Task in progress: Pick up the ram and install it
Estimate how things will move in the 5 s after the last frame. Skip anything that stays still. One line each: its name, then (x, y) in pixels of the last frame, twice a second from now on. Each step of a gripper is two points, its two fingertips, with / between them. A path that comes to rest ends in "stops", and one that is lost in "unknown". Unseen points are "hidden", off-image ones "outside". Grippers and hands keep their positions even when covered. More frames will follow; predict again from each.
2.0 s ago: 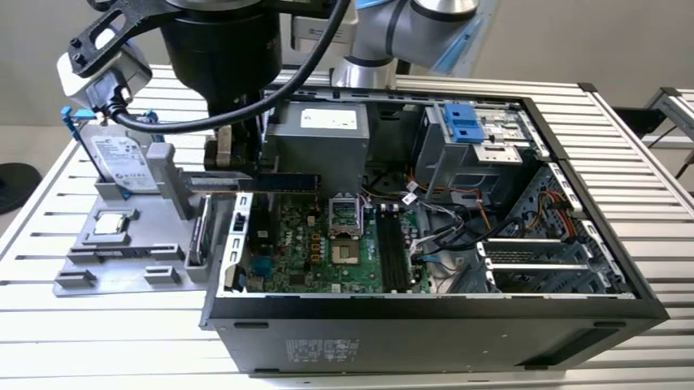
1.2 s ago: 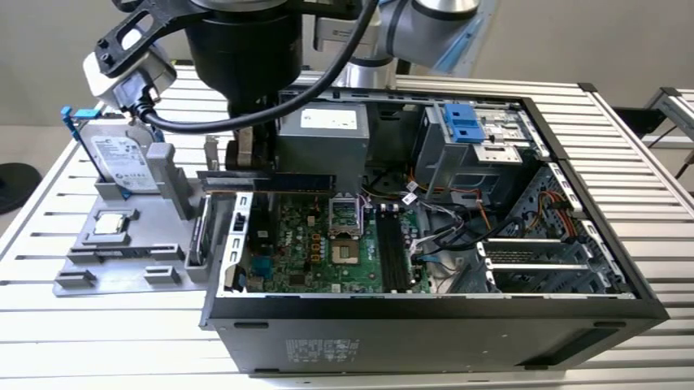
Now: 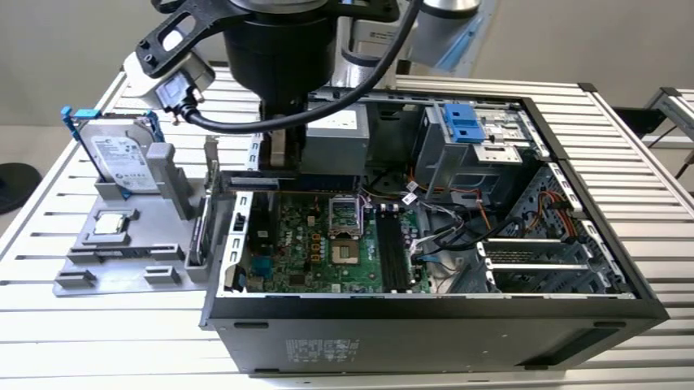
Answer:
RAM stick: (292, 183) (301, 182) (311, 182) (320, 182) (330, 182) (340, 182) (350, 182) (360, 182) (370, 182) (380, 182) (383, 182)
gripper: (294, 185)/(294, 185) (304, 185)/(304, 185) (313, 185)/(313, 185) (322, 184)/(322, 184) (332, 184)/(332, 184) (341, 184)/(341, 184) (351, 185)/(351, 185) (360, 185)/(360, 185) (369, 185)/(369, 185) (379, 185)/(379, 185) (388, 185)/(388, 185)

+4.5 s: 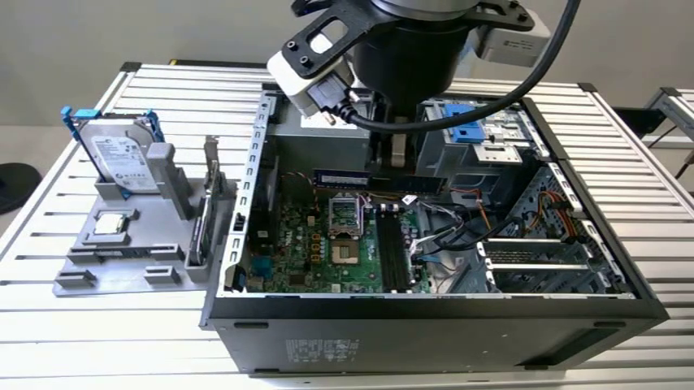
RAM stick: (380, 182) (383, 182) (387, 182) (391, 182) (393, 181) (392, 175) (391, 168) (390, 163) (390, 158) stops
gripper: (379, 185)/(379, 185) (388, 185)/(388, 185) (393, 185)/(393, 185) (393, 185)/(393, 185) (392, 183)/(392, 183) (391, 176)/(391, 176) (389, 169)/(389, 169) (388, 164)/(388, 164) (388, 160)/(388, 160) stops

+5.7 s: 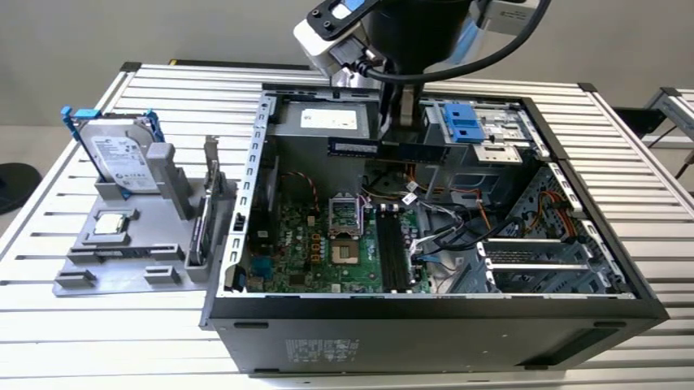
RAM stick: (388, 151) (388, 149) (387, 147) (387, 144) (386, 142) (386, 140) (385, 139) stops
gripper: (386, 153)/(386, 153) (386, 152)/(386, 152) (385, 149)/(385, 149) (385, 146)/(385, 146) (384, 144)/(384, 144) (384, 142)/(384, 142) (384, 142)/(384, 142) stops

